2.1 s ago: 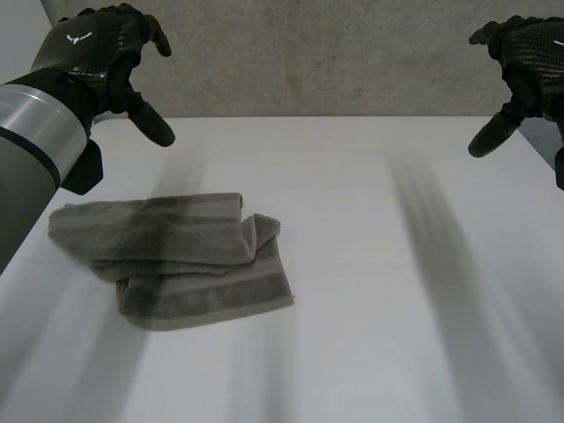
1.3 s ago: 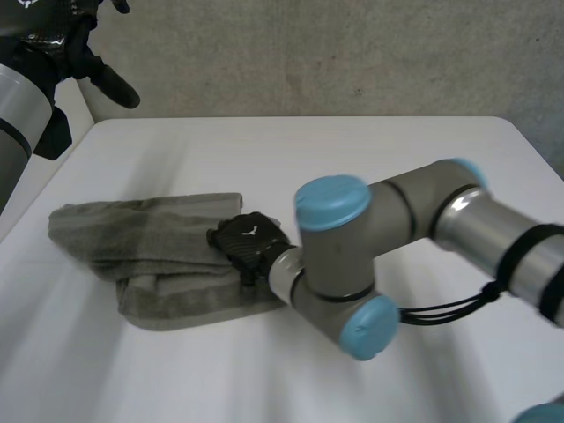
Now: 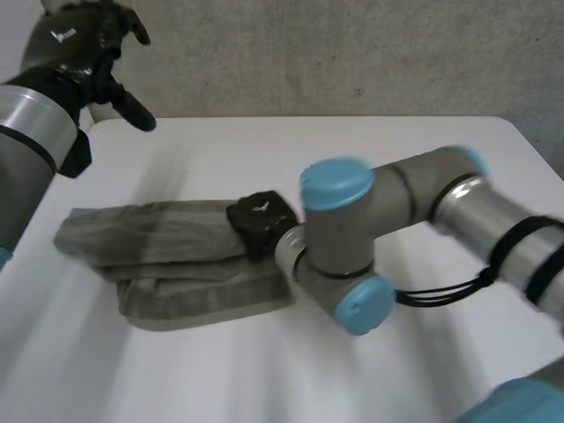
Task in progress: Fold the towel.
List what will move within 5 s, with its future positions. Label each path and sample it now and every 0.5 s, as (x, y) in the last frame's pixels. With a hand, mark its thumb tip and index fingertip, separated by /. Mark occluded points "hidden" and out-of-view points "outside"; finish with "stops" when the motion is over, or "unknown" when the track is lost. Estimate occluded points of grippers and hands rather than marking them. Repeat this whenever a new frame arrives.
gray towel: (185, 261) (307, 253) (304, 255) (301, 257) (295, 256) (280, 241) (322, 189) (300, 198) (278, 207) (260, 216) (262, 224)
left robot hand: (151, 127)/(146, 42) (223, 246)/(254, 183) (215, 276)/(253, 218) (207, 307)/(252, 252) (206, 293)/(239, 263) (210, 220)/(230, 181) (141, 75)/(152, 46) (138, 108)/(150, 85) (135, 141)/(149, 123) (136, 176)/(152, 157) (155, 220)/(173, 174)
right robot hand: (255, 258)/(232, 220) (438, 191)/(420, 167) (434, 238)/(406, 192) (430, 285)/(391, 217) (424, 304)/(382, 229) (379, 271)/(354, 238) (449, 108)/(429, 75) (423, 134)/(402, 102) (396, 160)/(374, 130) (378, 191)/(354, 155) (397, 244)/(362, 171)

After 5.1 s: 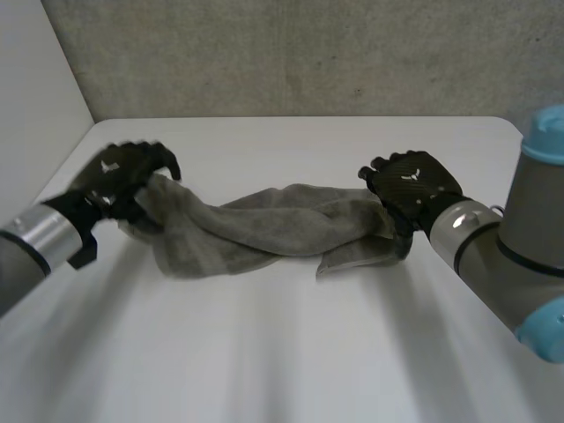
gray towel: (263, 226) (263, 226) (263, 220) (273, 137) (273, 127) (287, 179) (284, 217) (278, 241) (278, 241) (278, 241) (283, 231)
left robot hand: (159, 229)/(177, 177) (179, 286)/(205, 241) (175, 254)/(198, 226) (95, 48)/(104, 22) (132, 49)/(135, 24) (153, 155)/(161, 136) (167, 236)/(180, 203) (178, 297)/(194, 249) (175, 339)/(202, 289) (181, 327)/(200, 289) (171, 300)/(186, 268)
right robot hand: (401, 255)/(363, 174) (403, 278)/(382, 201) (393, 238)/(385, 207) (504, 69)/(482, 37) (432, 50)/(420, 16) (418, 174)/(392, 136) (424, 250)/(389, 202) (430, 293)/(388, 235) (430, 295)/(387, 240) stops

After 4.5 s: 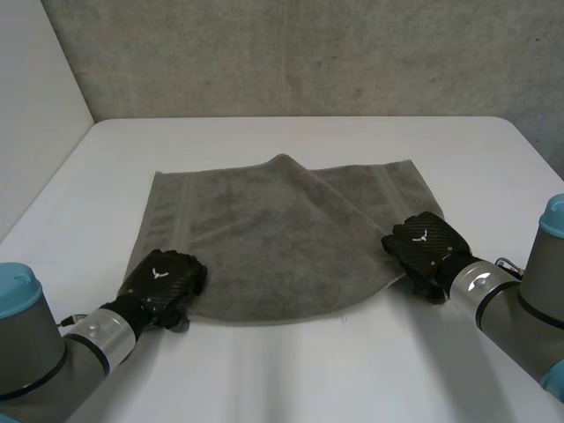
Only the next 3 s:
gray towel: (278, 241) (283, 231) (279, 213) (273, 193) (271, 148) (278, 68) (296, 148)
left robot hand: (181, 327)/(200, 289) (171, 300)/(186, 268) (146, 224)/(158, 195) (116, 135)/(127, 109) (99, 67)/(110, 46) (101, 31)/(115, 18) (110, 132)/(121, 111)
right robot hand: (429, 296)/(387, 243) (429, 295)/(390, 242) (451, 228)/(417, 179) (479, 143)/(449, 100) (485, 80)/(460, 42) (460, 48)/(439, 13) (498, 132)/(472, 94)

